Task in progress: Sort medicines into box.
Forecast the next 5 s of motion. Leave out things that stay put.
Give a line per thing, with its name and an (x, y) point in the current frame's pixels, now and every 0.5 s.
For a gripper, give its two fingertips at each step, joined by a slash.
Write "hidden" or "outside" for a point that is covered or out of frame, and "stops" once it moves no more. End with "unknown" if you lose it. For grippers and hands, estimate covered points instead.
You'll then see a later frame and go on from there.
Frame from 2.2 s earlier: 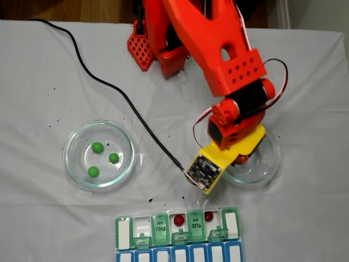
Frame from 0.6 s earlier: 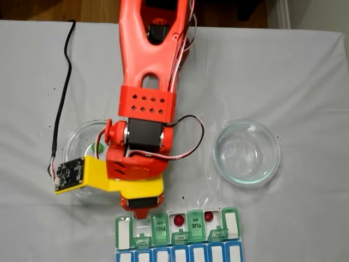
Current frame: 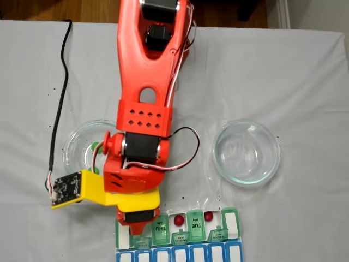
gripper: (134, 224)/(135, 231) (139, 225)/(140, 232) (139, 233)/(143, 249) (140, 217)/(143, 226) (113, 191)/(113, 191) (99, 162)/(99, 162) (104, 153)/(104, 153) (104, 153)/(111, 156) (107, 157)/(115, 161) (110, 158)/(119, 163) (109, 159)/(119, 164)

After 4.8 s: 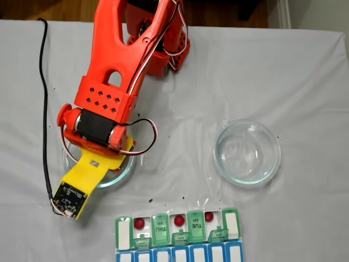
green pill ball: hidden hidden hidden hidden hidden hidden hidden (207, 201) (212, 206) (214, 213) (215, 221)
gripper: (109, 159)/(119, 164) (110, 160)/(119, 165) (111, 158)/(121, 163) (111, 159)/(120, 164) (114, 157)/(118, 160) (108, 153)/(113, 156) (124, 187)/(128, 192) (205, 202)/(209, 207) (210, 204)/(213, 210) (214, 217)/(218, 222) (214, 220)/(218, 225)

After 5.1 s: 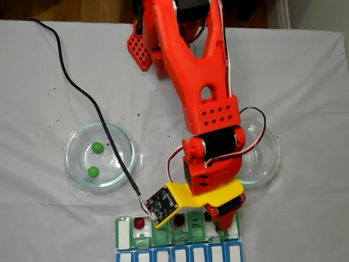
gripper: (213, 220)/(219, 228) (211, 213)/(219, 225) (169, 191)/(169, 191) (122, 164)/(122, 164) (100, 153)/(100, 153) (97, 144)/(110, 153) (93, 152)/(108, 163) (97, 151)/(113, 163) (98, 153)/(114, 166) (90, 161)/(106, 172) (91, 161)/(107, 172)

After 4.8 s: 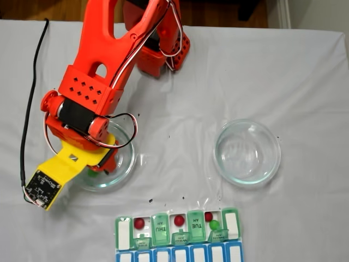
gripper: (91, 161)/(106, 172) (89, 164)/(105, 175) (94, 159)/(110, 171) (91, 163)/(106, 174) (91, 163)/(104, 172) (92, 163)/(103, 172) (94, 162)/(103, 168) (96, 161)/(102, 165) (103, 149)/(108, 153) (94, 149)/(100, 153) (83, 167)/(90, 172)

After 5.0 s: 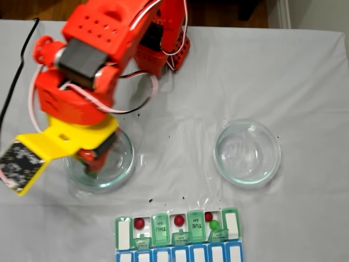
gripper: (83, 167)/(90, 172) (136, 175)/(142, 179) (154, 169)/(161, 171) (170, 200)/(176, 205) (178, 209)/(183, 214) (176, 222)/(180, 228) (166, 233)/(171, 240) (173, 222)/(179, 227) (176, 228)/(181, 234) (177, 234)/(184, 242) (175, 228)/(188, 241)

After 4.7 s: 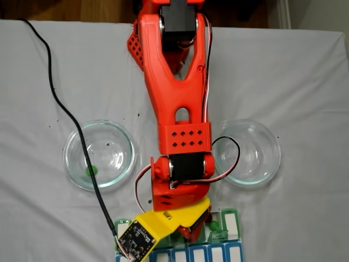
gripper: (176, 232)/(187, 244) (167, 218)/(180, 230) (137, 173)/(137, 173) (103, 169)/(104, 170) (84, 155)/(96, 163) (84, 160)/(96, 168) (85, 165)/(97, 173) (85, 167)/(97, 175) (85, 169)/(98, 176) (83, 171)/(96, 178) (82, 173)/(92, 178)

